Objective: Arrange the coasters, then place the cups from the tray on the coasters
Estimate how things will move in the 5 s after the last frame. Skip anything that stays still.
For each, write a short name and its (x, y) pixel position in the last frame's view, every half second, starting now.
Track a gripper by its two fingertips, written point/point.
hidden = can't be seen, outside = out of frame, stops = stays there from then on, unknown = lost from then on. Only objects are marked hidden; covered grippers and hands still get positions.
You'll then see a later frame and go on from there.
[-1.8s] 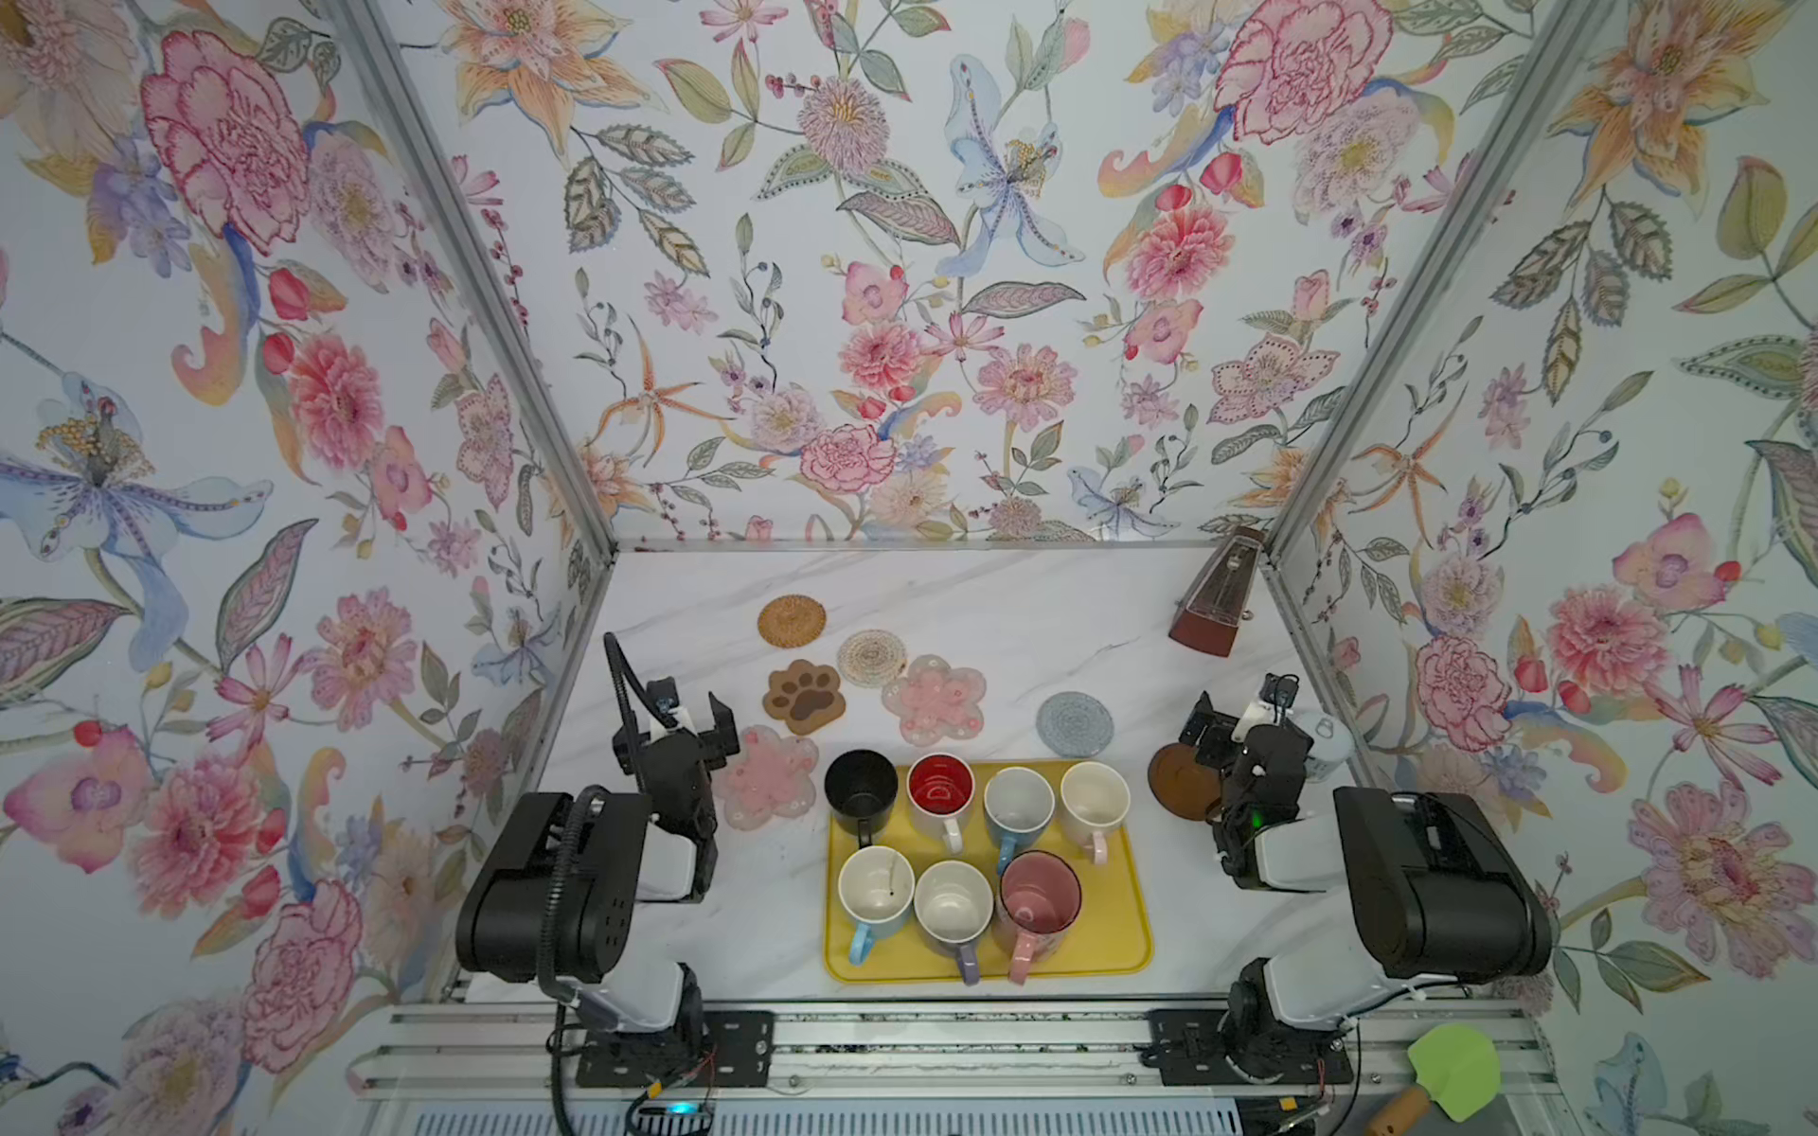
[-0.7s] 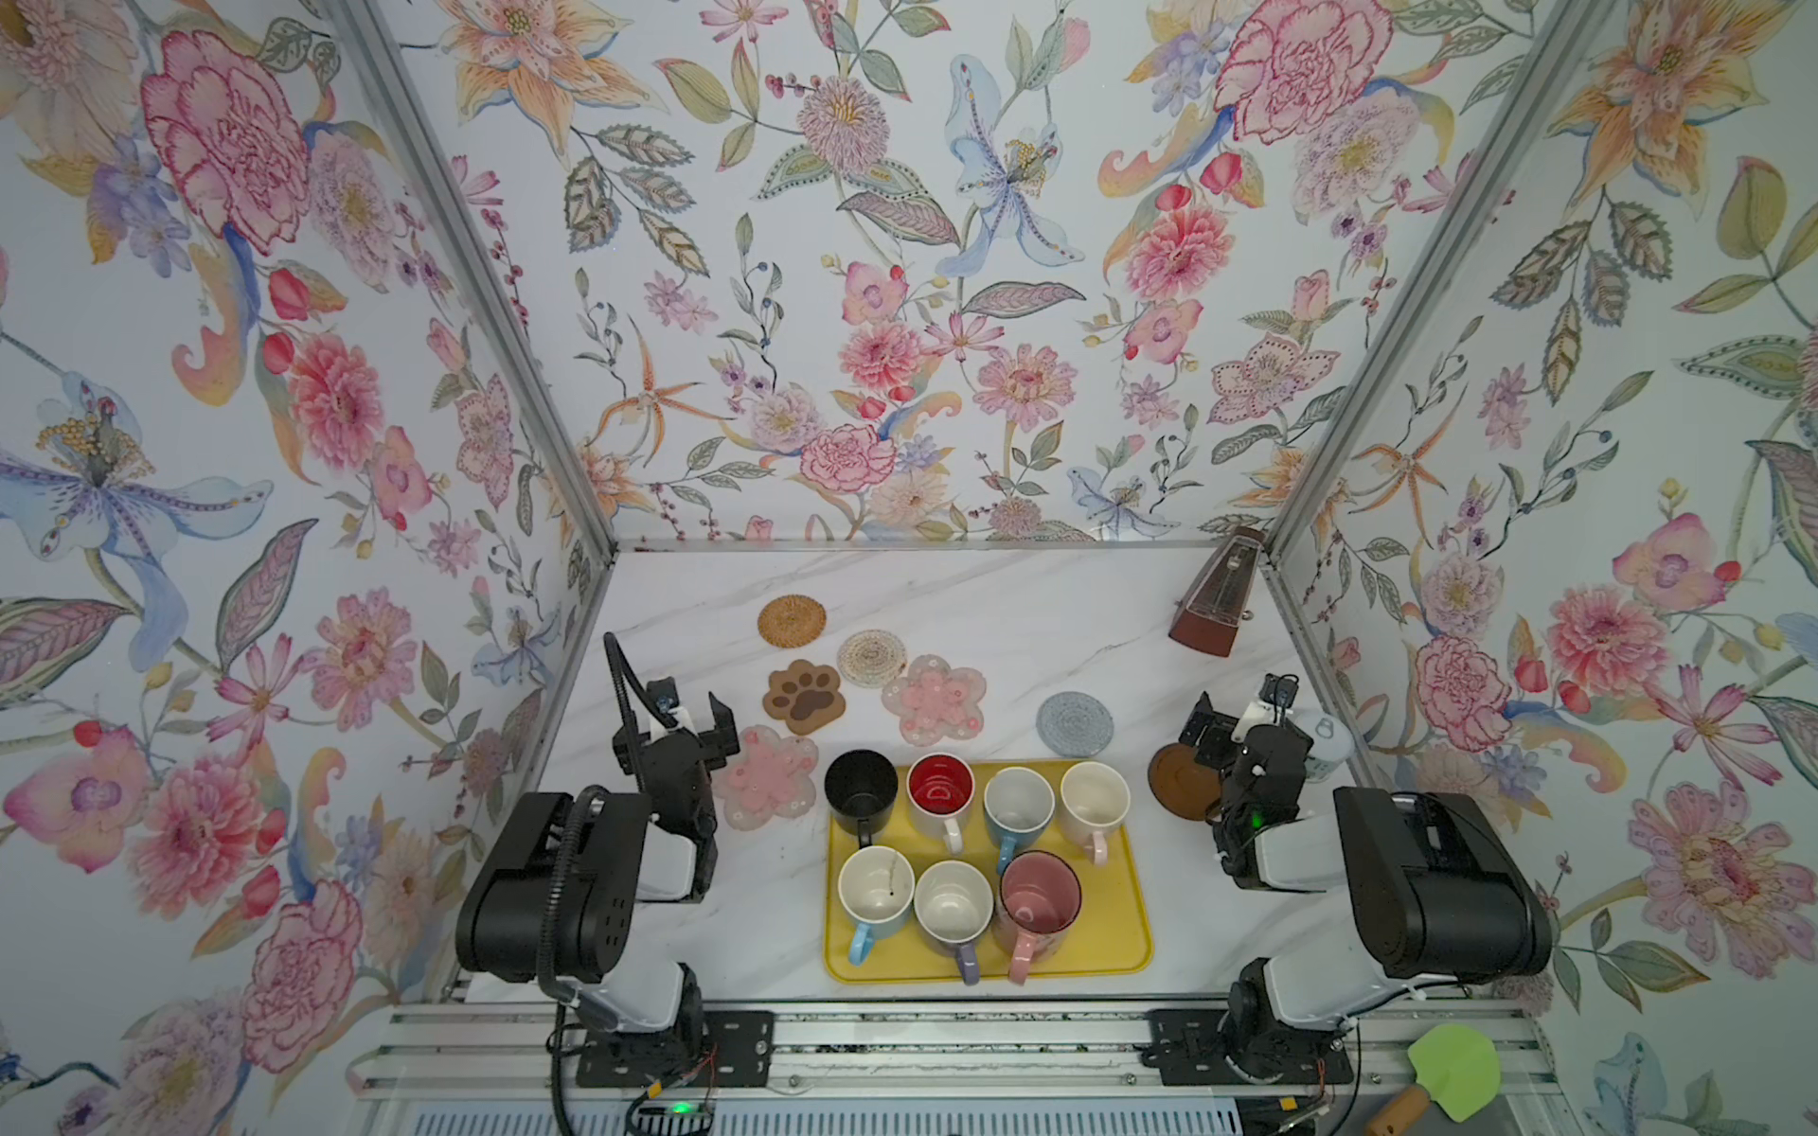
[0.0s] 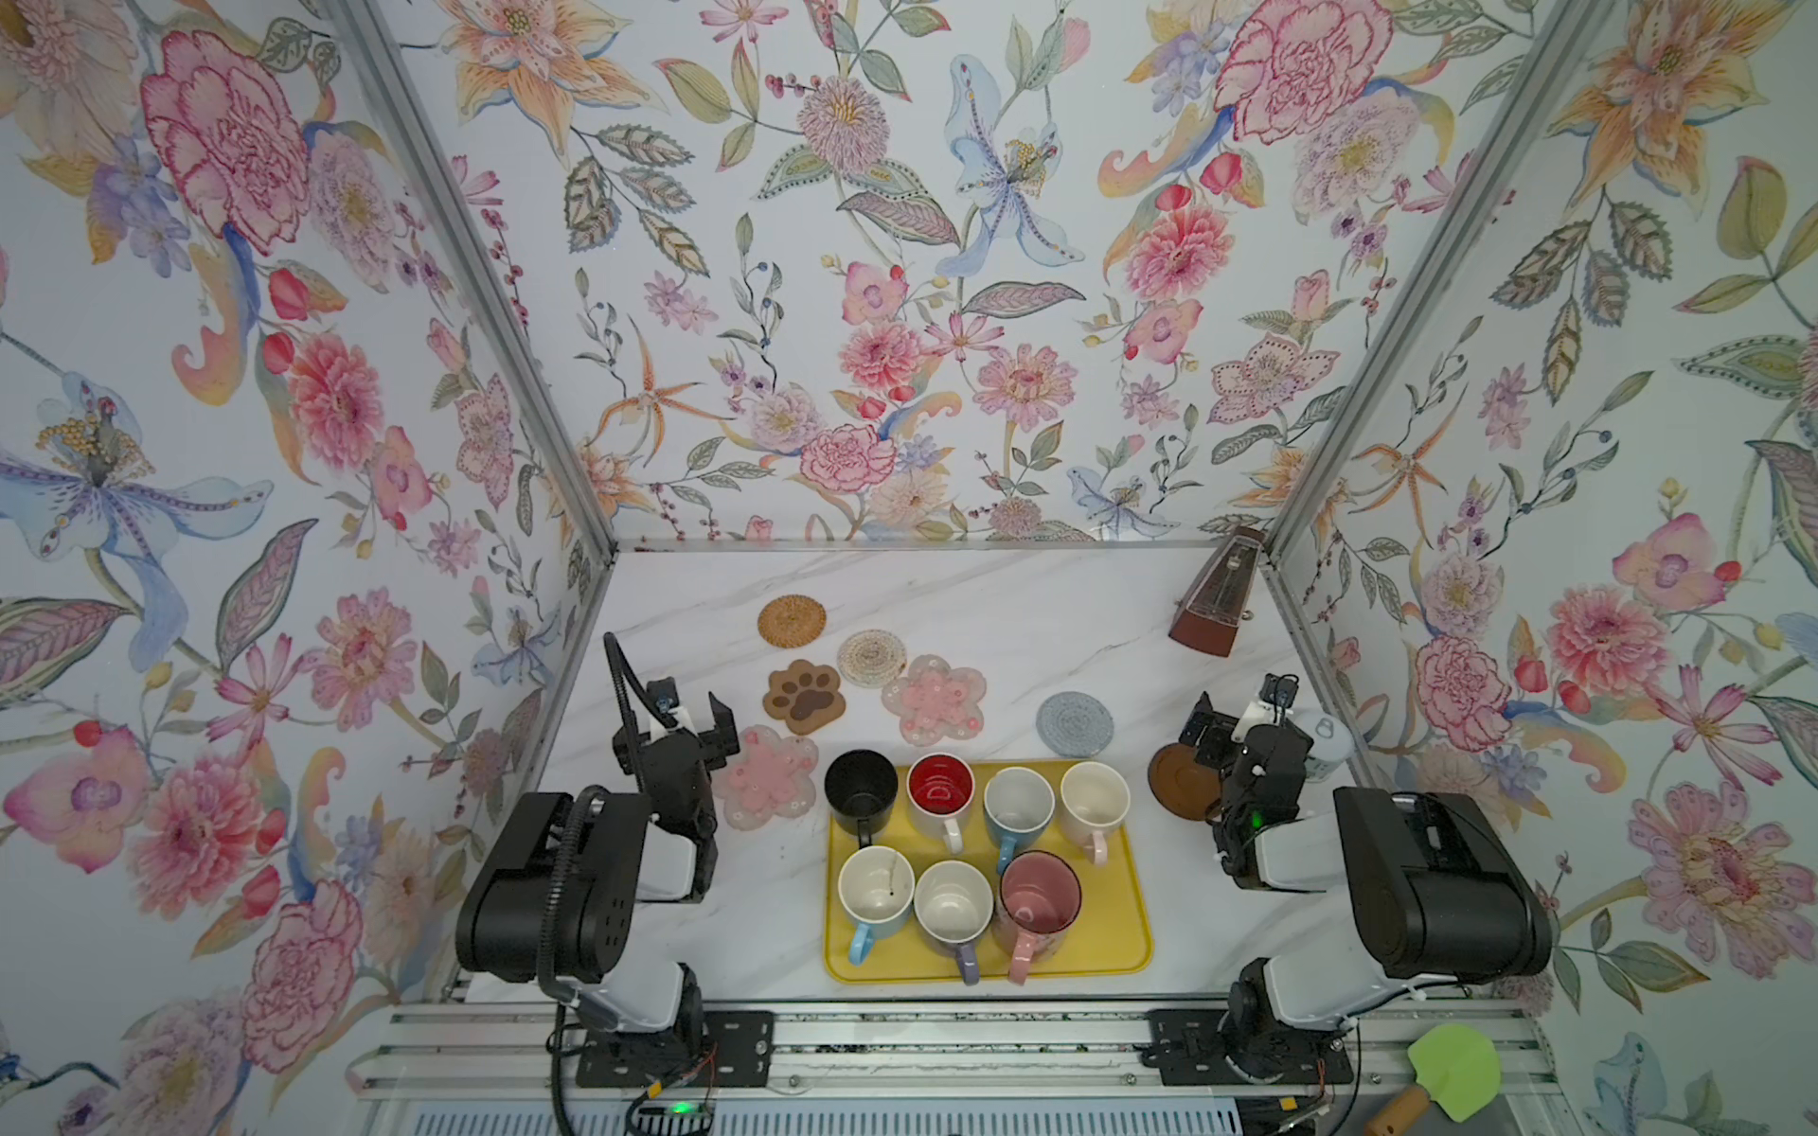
left gripper: (648, 704)/(713, 693) (605, 599)/(679, 585) (613, 622)/(685, 608) (621, 646)/(692, 632) stops
right gripper: (1204, 690)/(1267, 701) (1216, 591)/(1284, 602) (1107, 628)/(1151, 647) (999, 666)/(1018, 692) (933, 688)/(954, 718) (893, 700)/(920, 731) (882, 701)/(911, 733) (879, 699)/(907, 730) (904, 667)/(930, 699) (943, 655)/(962, 688) (996, 667)/(1008, 702)

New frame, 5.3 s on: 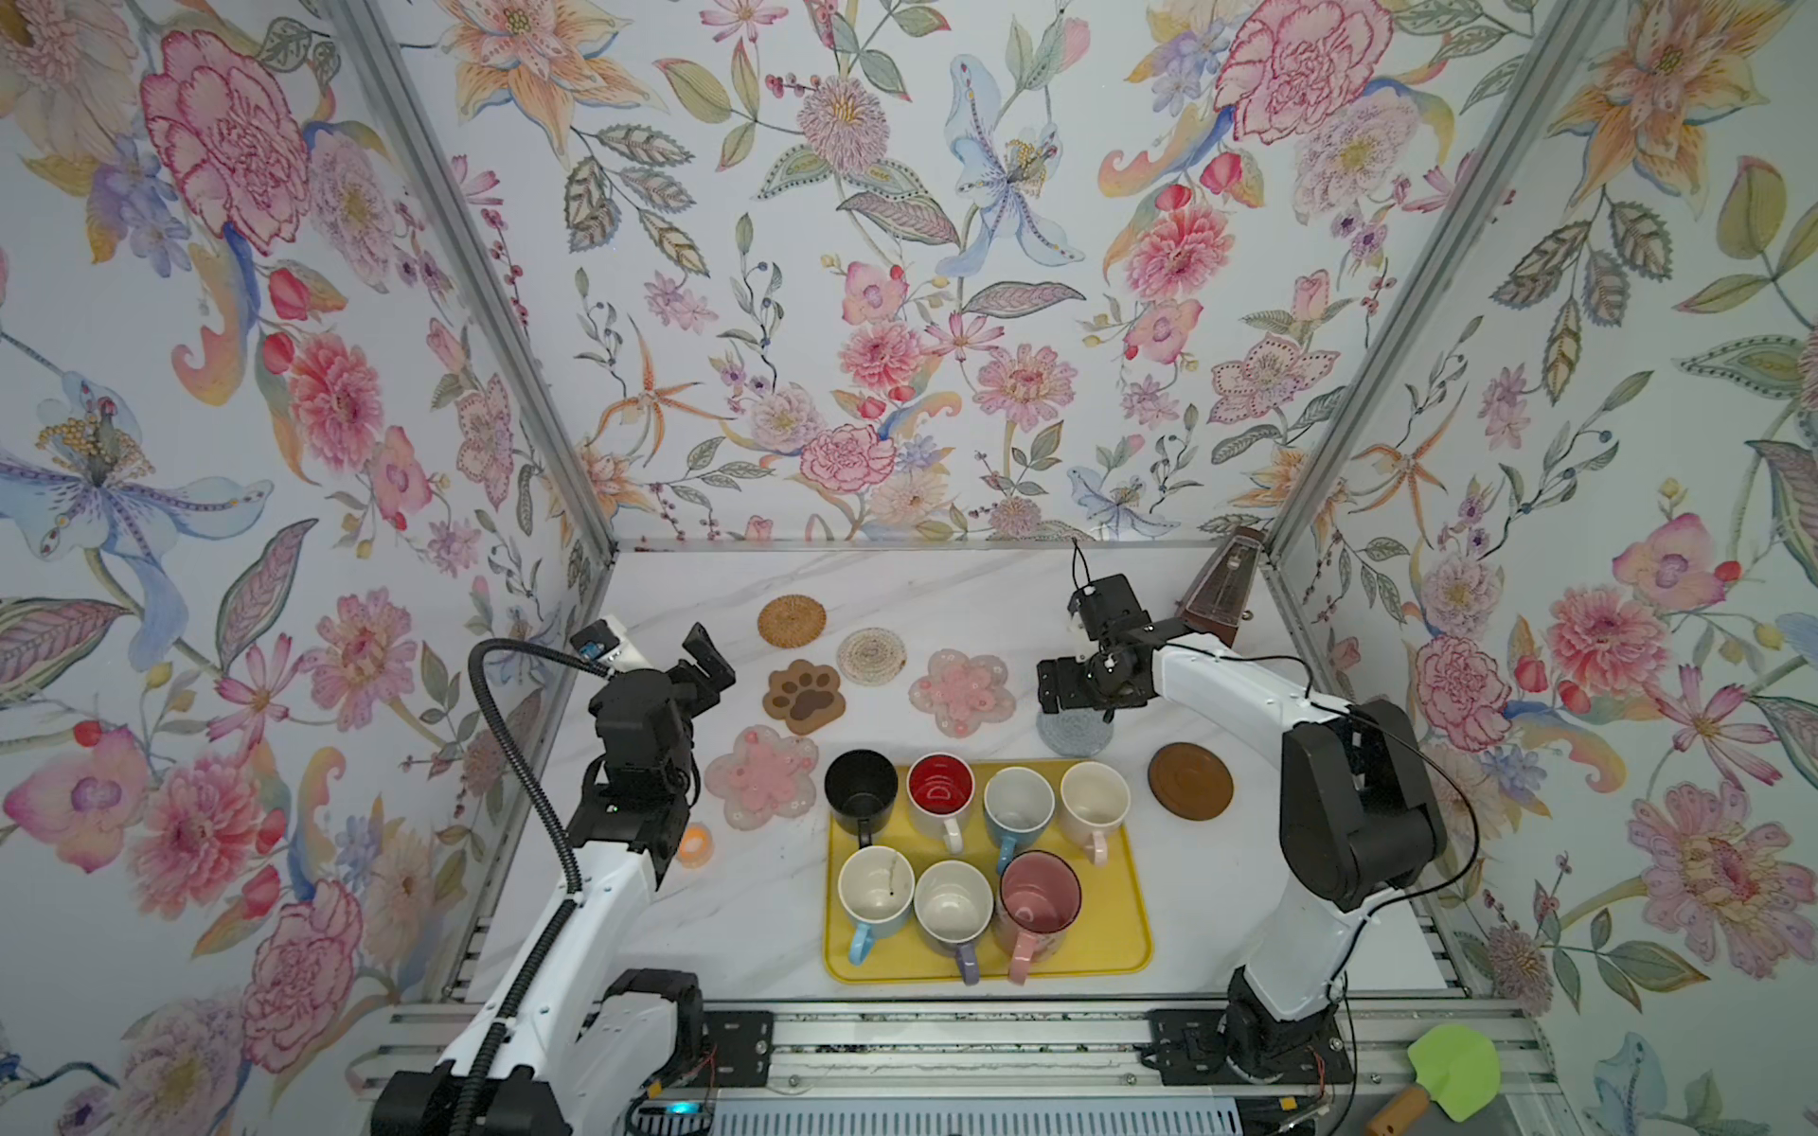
blue-gray round coaster: (1074, 724) (1074, 724) (1071, 719) (1064, 696) (1054, 686) stops
left gripper: (631, 639)/(699, 622) (658, 634)/(726, 617) stops
right gripper: (1040, 676)/(1045, 713) (1075, 696)/(1080, 733) (1074, 701)/(1080, 738) (1067, 681)/(1073, 718) (1056, 672)/(1061, 709) (1070, 662)/(1072, 700) (1116, 645)/(1111, 684) (1165, 721)/(1152, 761) (1160, 740)/(1149, 778) (1157, 738)/(1148, 776) (1155, 724)/(1144, 764)

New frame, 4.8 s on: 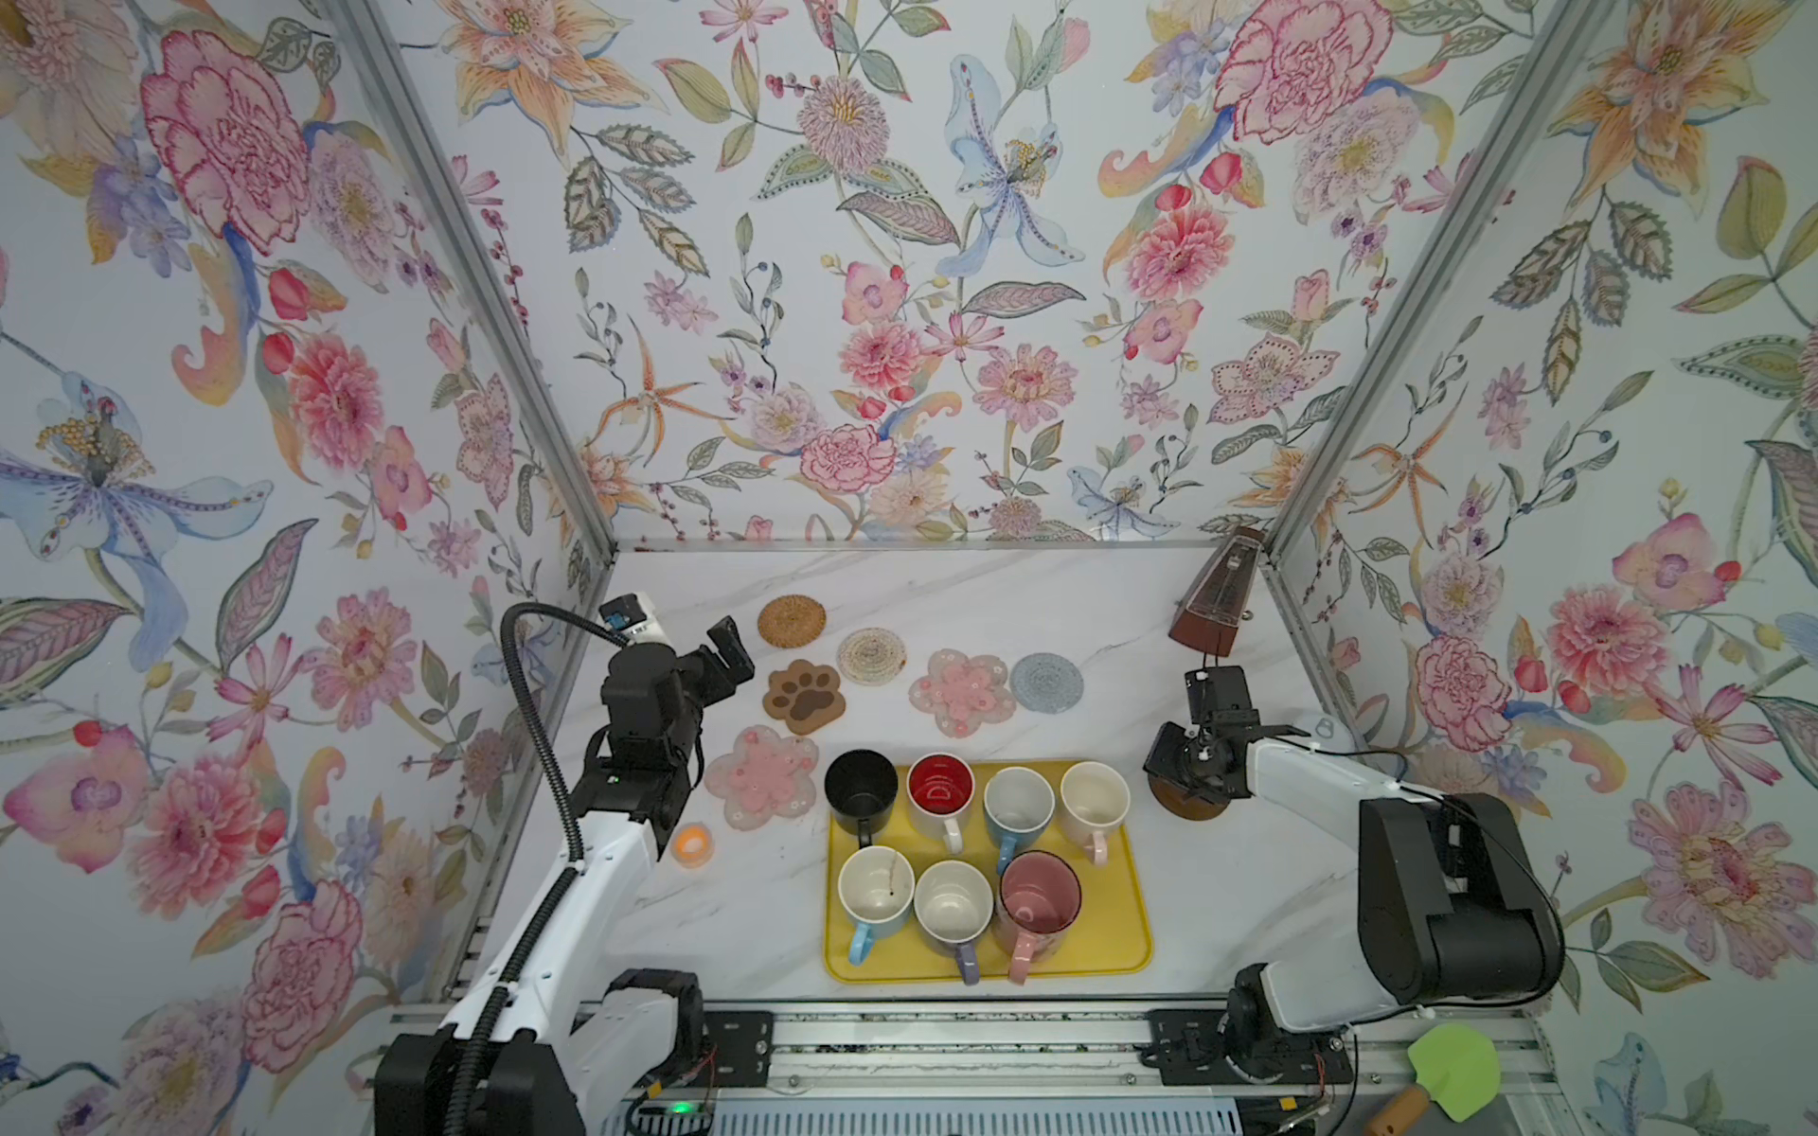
dark brown round coaster: (1190, 781) (1181, 764) (1161, 736) (1140, 714) (1129, 703) stops
left gripper: (662, 633)/(730, 616) (657, 633)/(723, 616) (656, 636)/(722, 619) (654, 638)/(719, 621) (653, 641)/(716, 624) (671, 653)/(729, 639) (721, 681)/(774, 666) (794, 713)/(841, 696) (827, 713)/(867, 696) (843, 712)/(879, 696) (846, 710)/(881, 696)
right gripper: (1159, 733)/(1148, 772) (1149, 714)/(1141, 754) (1132, 687)/(1123, 725) (1114, 668)/(1105, 705) (1102, 660)/(1095, 697) (1114, 620)/(1107, 658) (1132, 599)/(1123, 638) (1150, 611)/(1141, 651) (1171, 617)/(1158, 659) (1182, 619)/(1167, 662) (1187, 619)/(1170, 662)

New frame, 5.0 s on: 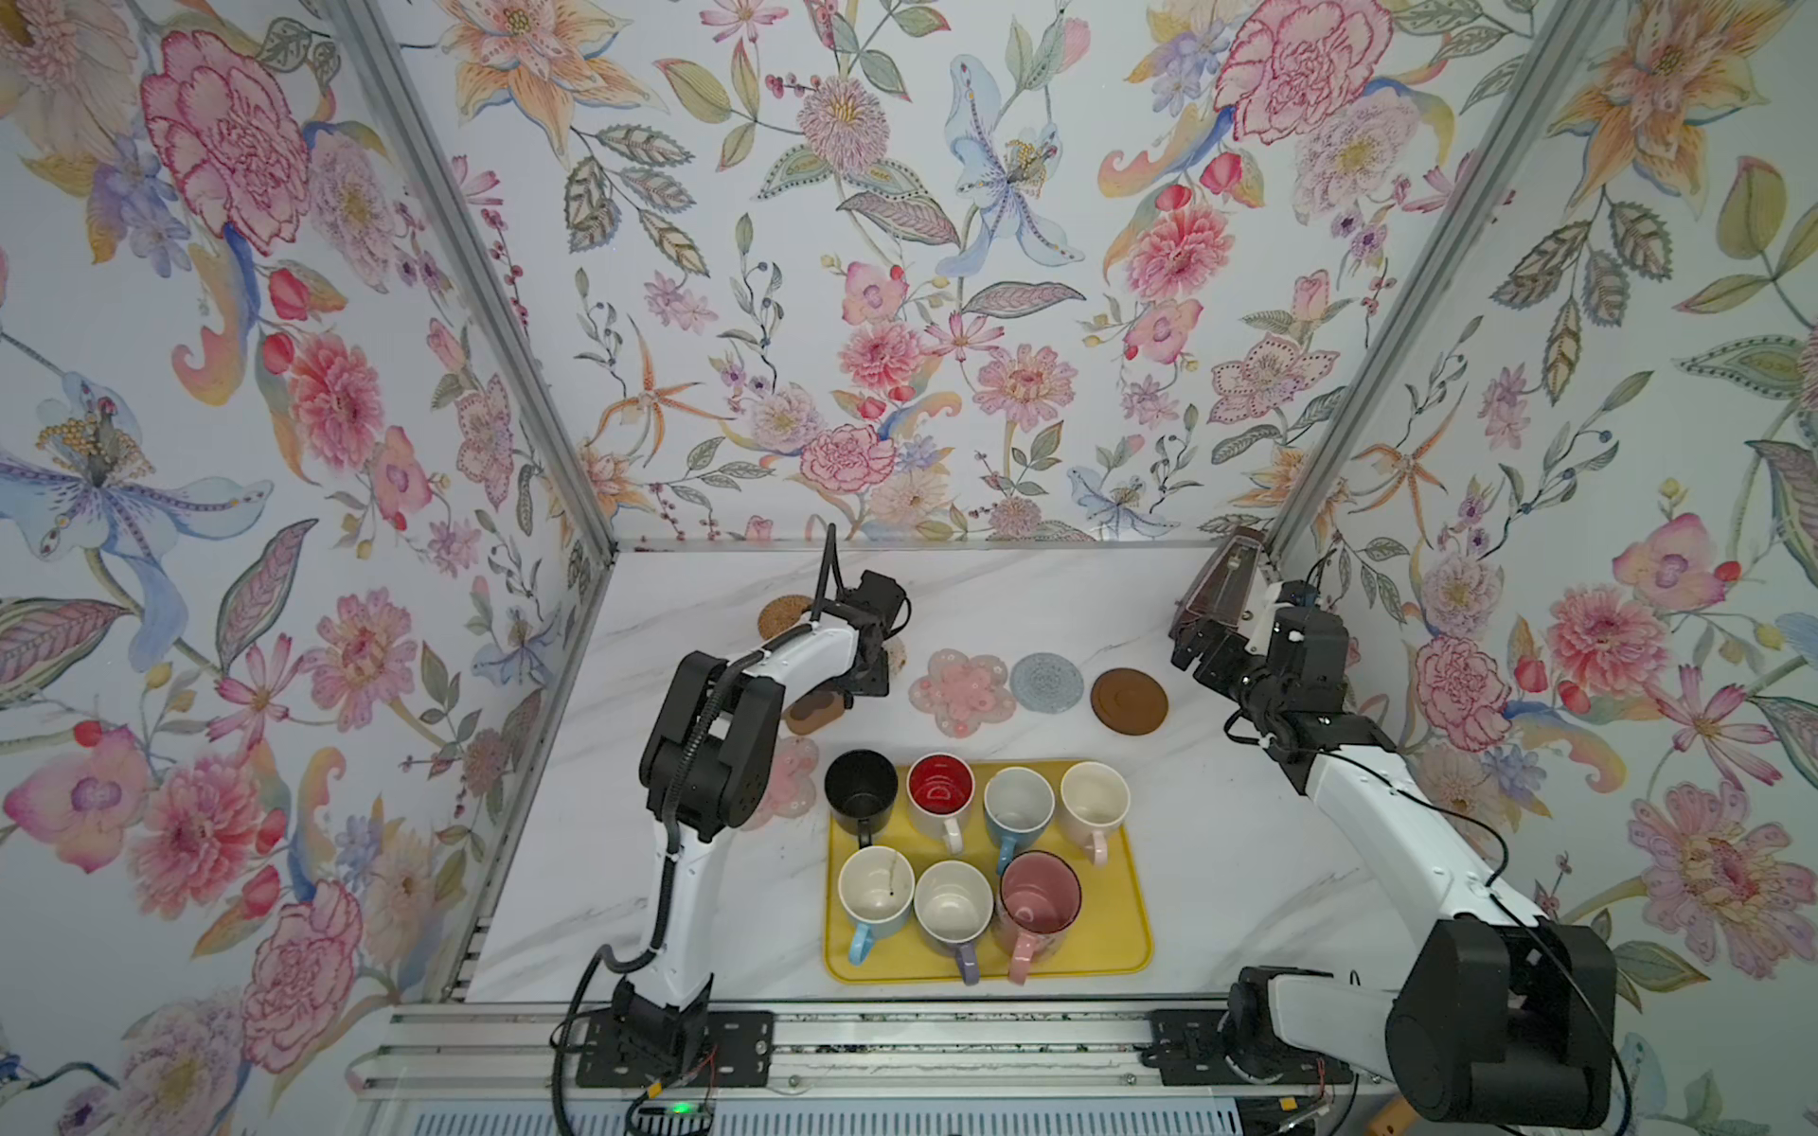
brown paw-shaped coaster: (804, 696) (798, 696) (783, 698) (767, 699) stops
left gripper: (846, 710)/(881, 696) (838, 713)/(869, 696) (810, 715)/(844, 700) (787, 713)/(821, 699) (816, 691)/(852, 677) (846, 668)/(884, 656) (868, 653)/(908, 642) (865, 669)/(901, 658) (861, 684)/(895, 673) (849, 701)/(886, 687) (861, 713)/(898, 696)

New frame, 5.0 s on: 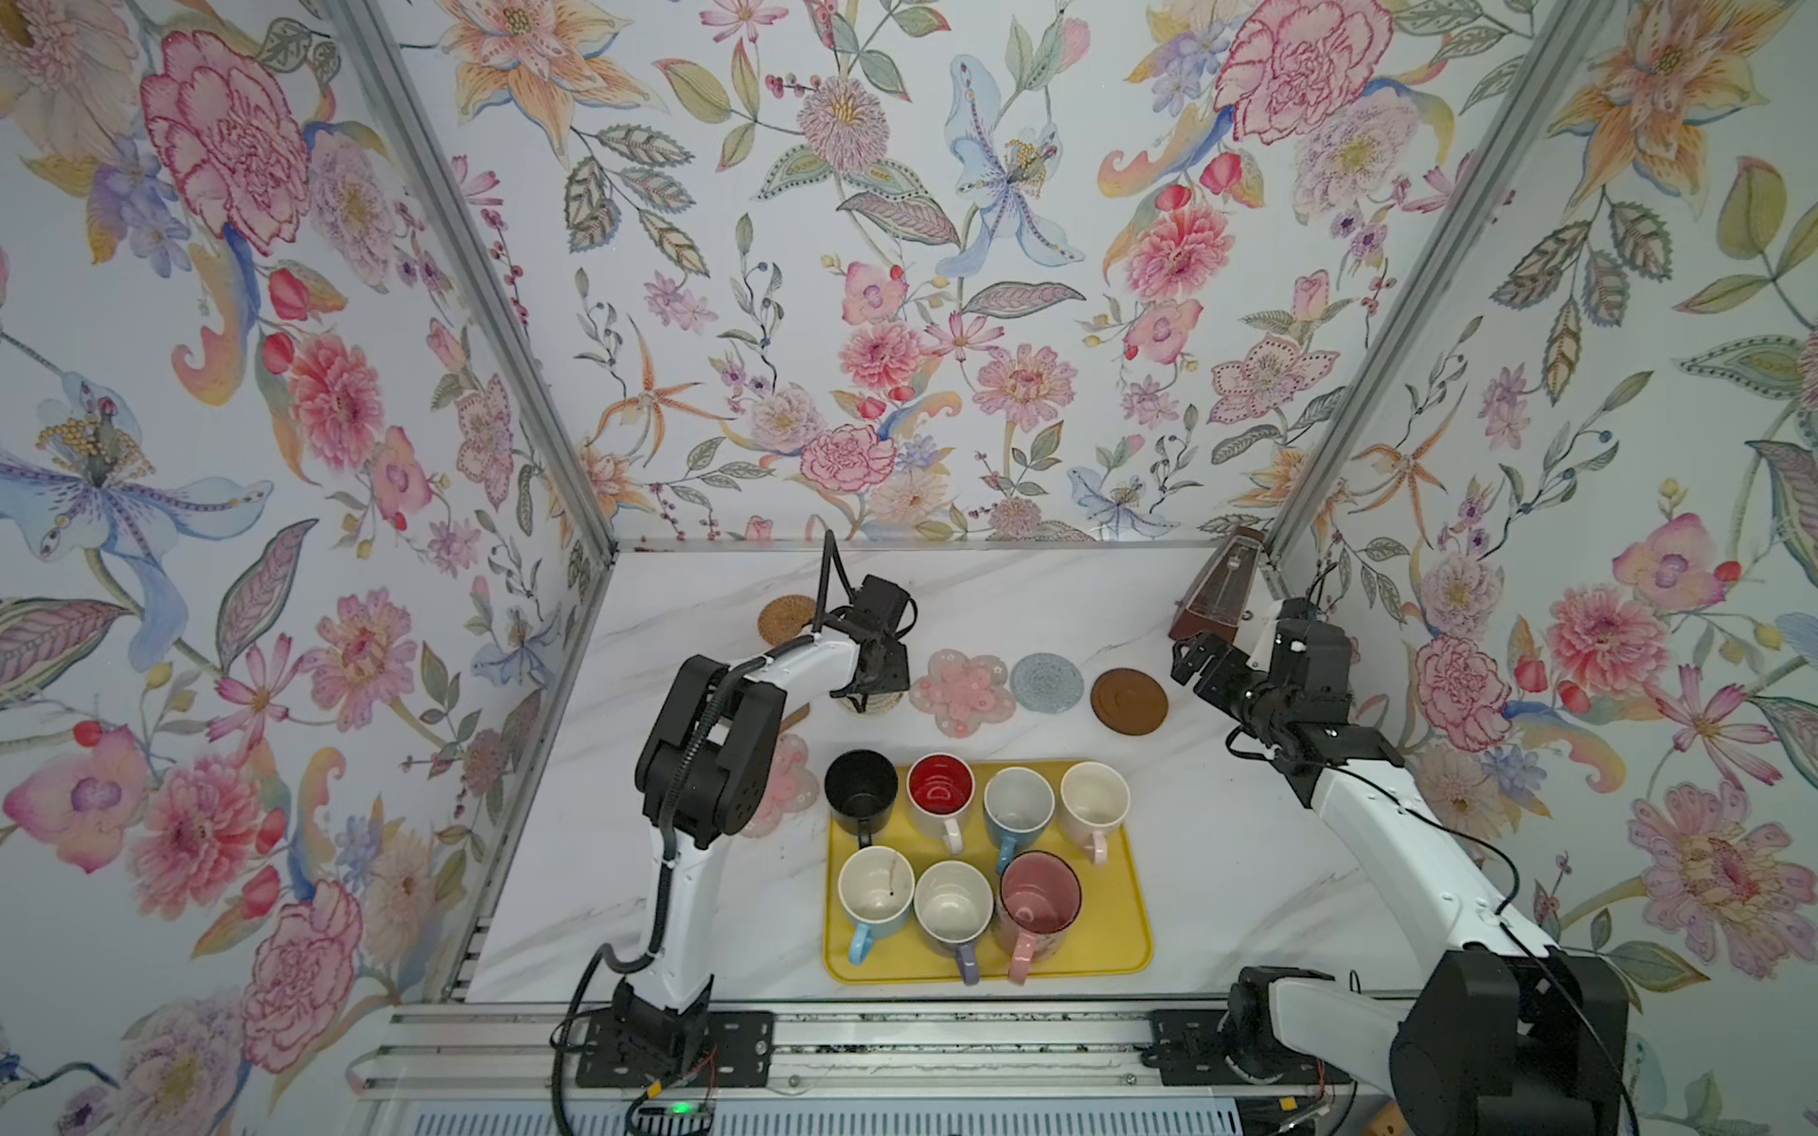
left gripper: (861, 713)/(898, 696) (863, 720)/(905, 703) (827, 672)/(879, 655) (791, 704)/(841, 684) (794, 710)/(839, 690) (767, 719)/(808, 698) (723, 729)/(769, 707) (705, 727)/(767, 707) (704, 719)/(773, 701) (710, 713)/(778, 696) (724, 707)/(790, 690)

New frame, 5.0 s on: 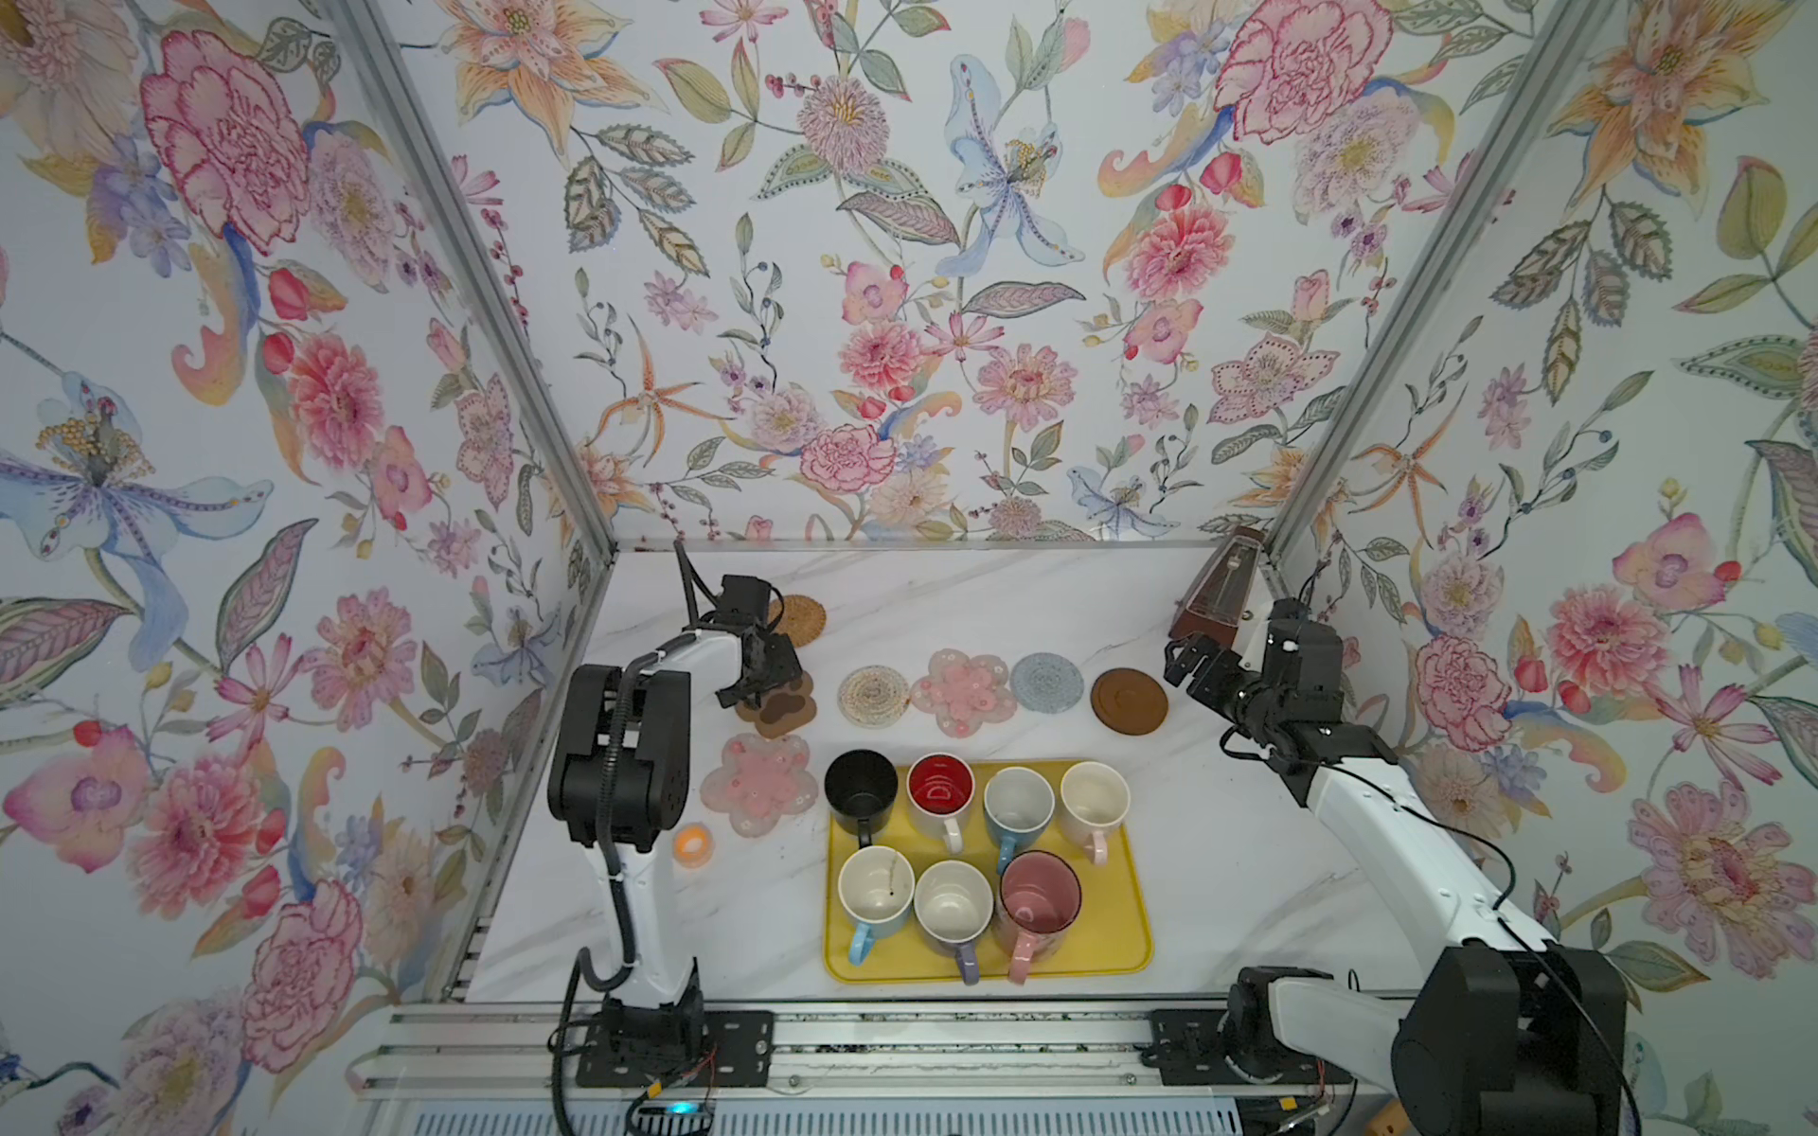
left gripper: (724, 707)/(790, 690) (747, 701)/(812, 687) (753, 701)/(818, 687) (746, 695)/(806, 675) (739, 688)/(794, 663) (744, 796)/(800, 765) (754, 817)/(813, 786) (724, 808)/(810, 789) (722, 799)/(810, 787) stops

